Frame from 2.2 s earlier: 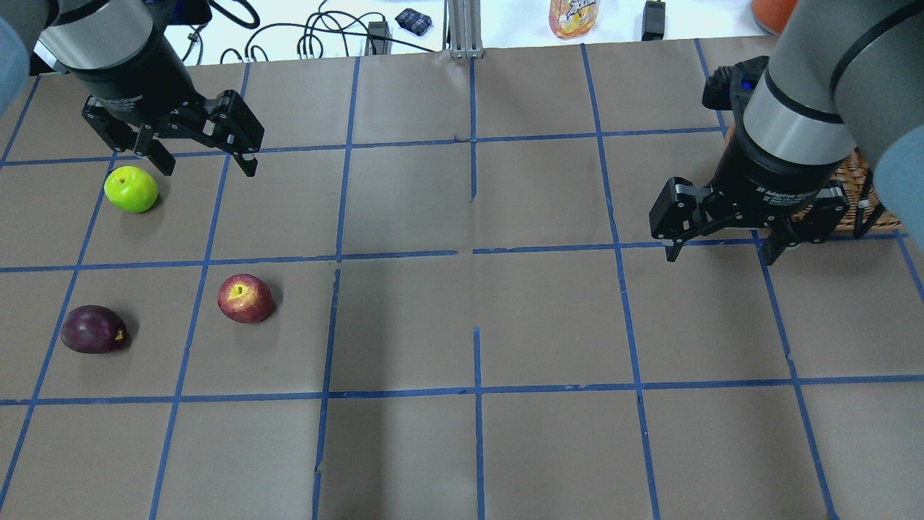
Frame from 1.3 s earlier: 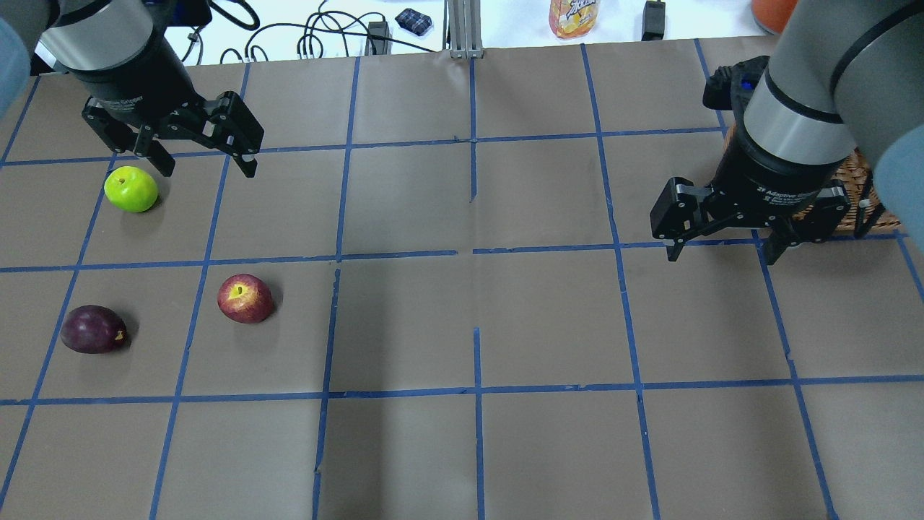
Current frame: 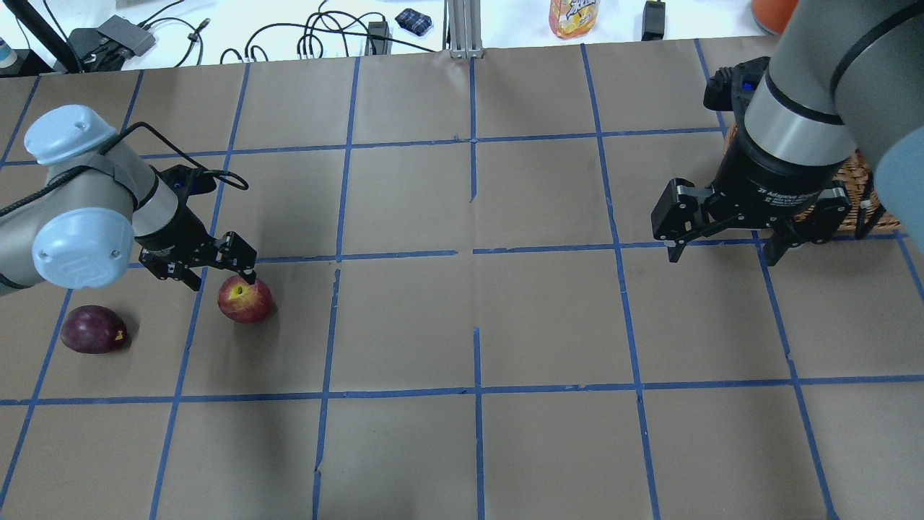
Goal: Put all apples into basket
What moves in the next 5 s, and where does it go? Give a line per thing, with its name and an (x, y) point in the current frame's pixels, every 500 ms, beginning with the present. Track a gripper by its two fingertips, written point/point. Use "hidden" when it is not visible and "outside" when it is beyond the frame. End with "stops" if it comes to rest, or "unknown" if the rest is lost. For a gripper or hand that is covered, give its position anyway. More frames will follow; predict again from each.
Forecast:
red apple: (245, 298) (244, 298) (244, 292) (295, 267) (393, 232) (471, 221) (477, 221) stops
robot's left gripper: (201, 284)/(252, 278) (222, 303)/(270, 297) (229, 305)/(269, 300) (285, 274)/(326, 267) (400, 235)/(442, 224) (455, 231)/(495, 218) (452, 216)/(500, 202) (343, 179)/(397, 173) (170, 197)/(229, 200) (57, 267)/(110, 264) (51, 302)/(98, 304)
robot's right gripper: (674, 255)/(762, 258) (674, 255)/(762, 258) (674, 255)/(762, 258) (674, 256)/(762, 259) (673, 259)/(761, 263) (674, 262)/(762, 265) (673, 272)/(760, 276) (654, 240)/(734, 245) (580, 193)/(648, 197) (497, 179)/(557, 184) (458, 201)/(512, 207)

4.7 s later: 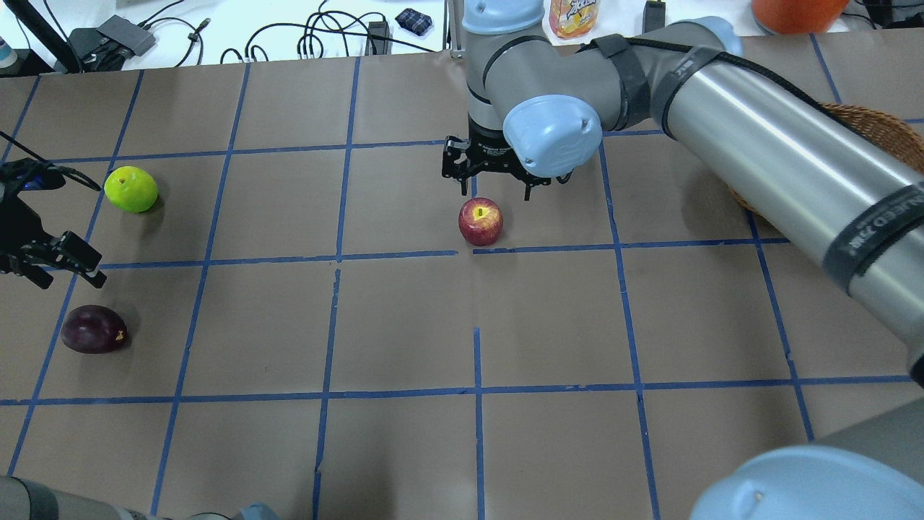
red apple: (481, 221) (481, 221) (481, 221) (481, 221) (477, 217) (491, 200) (560, 178) (683, 165) (806, 153) (882, 146) (874, 151)
dark purple apple: (95, 329) (95, 329) (95, 329) (95, 329) (97, 328) (95, 325) (139, 306) (249, 268) (359, 230) (434, 204) (444, 202)
robot's left gripper: (51, 284)/(101, 283) (53, 313)/(100, 315) (66, 326)/(111, 327) (77, 335)/(121, 336) (80, 335)/(125, 337) (75, 327)/(118, 329) (89, 283)/(132, 289) (219, 216)/(264, 220) (366, 206)/(413, 202) (424, 211)/(470, 203) (442, 225)/(489, 213)
robot's right gripper: (470, 191)/(527, 196) (457, 209)/(509, 214) (456, 215)/(507, 219) (455, 221)/(505, 226) (455, 221)/(499, 224) (467, 200)/(510, 204) (570, 146)/(620, 149) (717, 129)/(766, 124) (822, 141)/(867, 130) (868, 154)/(908, 139) (865, 166)/(910, 150)

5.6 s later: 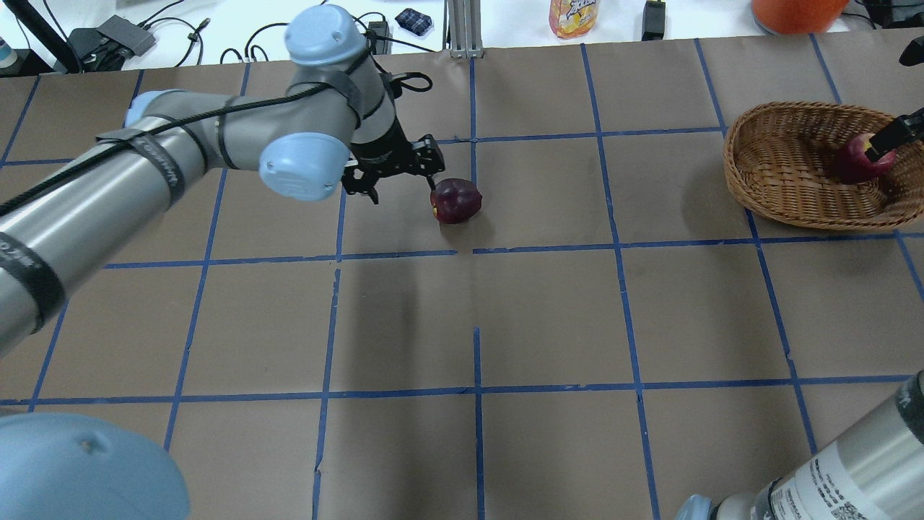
dark purple apple: (456, 199) (456, 198) (455, 197) (455, 195) (455, 195) (455, 195) (455, 195) (455, 194) (476, 183) (585, 139) (721, 121)
green apple: hidden hidden hidden (131, 189) (131, 189) (130, 187) (129, 177) (178, 159) (274, 147) (323, 163) (392, 187)
robot's left gripper: (381, 199)/(432, 186) (180, 180)/(231, 177) (69, 177)/(118, 185) (85, 179)/(128, 184) (102, 185)/(142, 187) (112, 190)/(150, 192) (106, 179)/(144, 181) (157, 157)/(199, 155) (250, 149)/(297, 144) (284, 165)/(331, 157) (375, 188)/(423, 182)
robot's right gripper: (872, 157)/(920, 140) (776, 122)/(832, 116) (603, 123)/(661, 127) (499, 163)/(555, 165) (442, 190)/(493, 191) (431, 190)/(480, 191) (432, 194)/(481, 195) (432, 194)/(480, 196) (435, 189)/(481, 191) (518, 138)/(569, 144) (704, 120)/(758, 115)

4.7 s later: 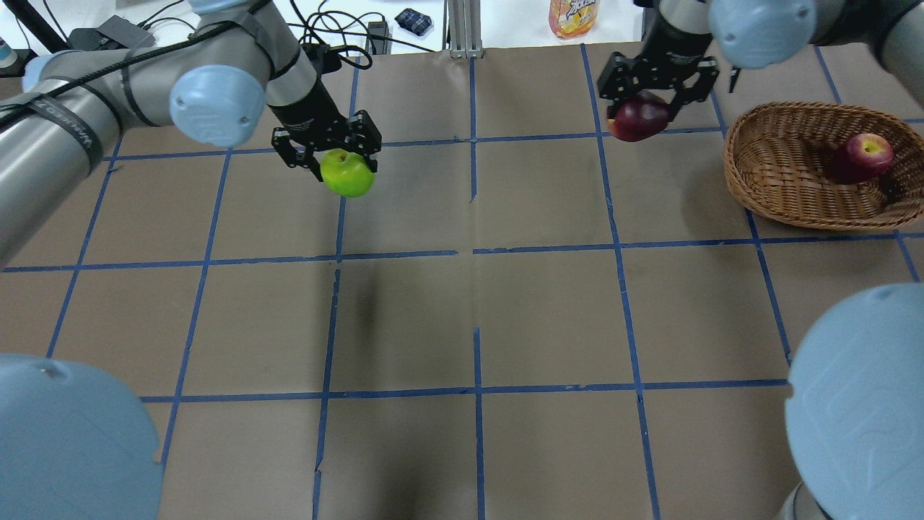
dark purple apple: (638, 117) (788, 130) (840, 154) (858, 169) (858, 174) (858, 179) (858, 179) (858, 179) hidden hidden (858, 179)
green apple: (346, 170) (428, 201) (458, 220) (474, 230) stops
robot's left gripper: (325, 177)/(372, 169) (409, 208)/(457, 202) (443, 230)/(489, 223) (437, 214)/(488, 205) (352, 159)/(410, 148) (213, 173)/(284, 173) (192, 164)/(265, 167) (175, 162)/(248, 163) stops
robot's right gripper: (605, 117)/(659, 120) (769, 131)/(823, 124) (832, 157)/(884, 149) (835, 171)/(885, 164) (833, 178)/(885, 171) (832, 161)/(887, 153) (685, 127)/(742, 124) (533, 142)/(589, 146) (459, 181)/(511, 188) (451, 201)/(501, 208) (447, 218)/(496, 224)

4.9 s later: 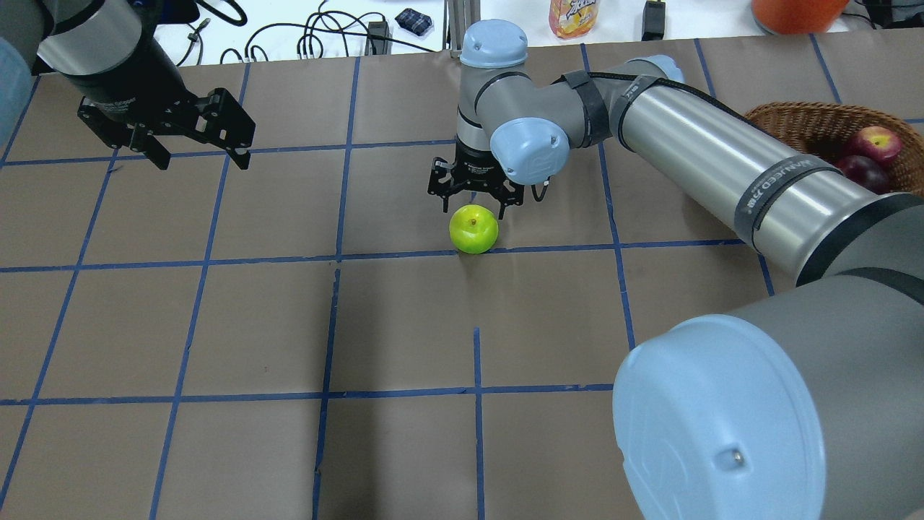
green apple: (474, 230) (472, 231) (471, 227) (493, 209) (618, 154) (746, 138) (772, 151) (797, 165) (790, 169) stops
robot's left gripper: (171, 163)/(244, 163) (172, 164)/(245, 163) (172, 163)/(245, 163) (171, 157)/(244, 156) (182, 180)/(254, 181) (193, 200)/(265, 202) (178, 202)/(254, 207) (170, 193)/(247, 200) (177, 191)/(251, 197) (159, 176)/(237, 183) (162, 145)/(240, 150)
robot's right gripper: (448, 214)/(498, 220) (448, 228)/(497, 234) (448, 227)/(495, 233) (464, 205)/(513, 212) (588, 145)/(640, 156) (743, 135)/(799, 137) (785, 150)/(837, 149) (774, 165)/(824, 164) (775, 161)/(829, 161) (811, 135)/(877, 135) (794, 143)/(882, 148)

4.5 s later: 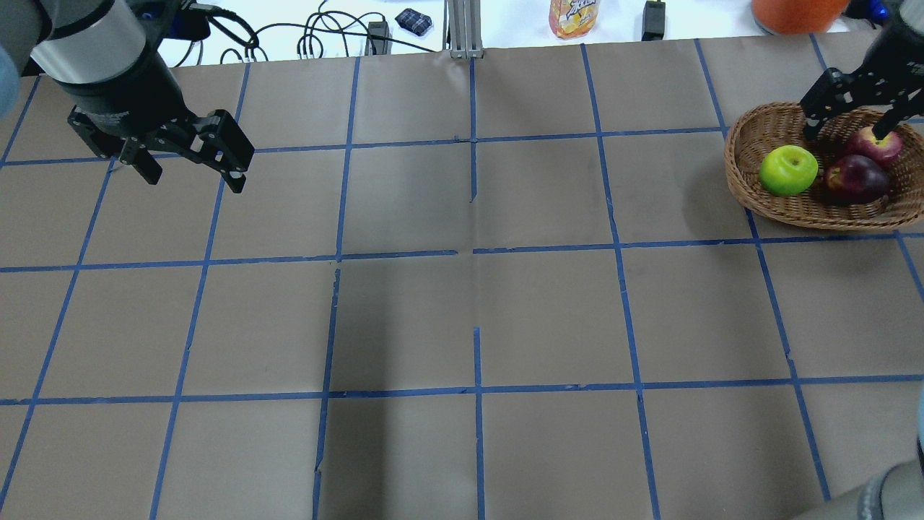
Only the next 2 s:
robot's left gripper: (162, 178)/(238, 186) (160, 146)/(238, 151) (172, 149)/(248, 152) stops
robot's right gripper: (808, 137)/(873, 136) (798, 140)/(884, 144) (706, 198)/(800, 207) (648, 233)/(739, 239) (667, 232)/(756, 238)

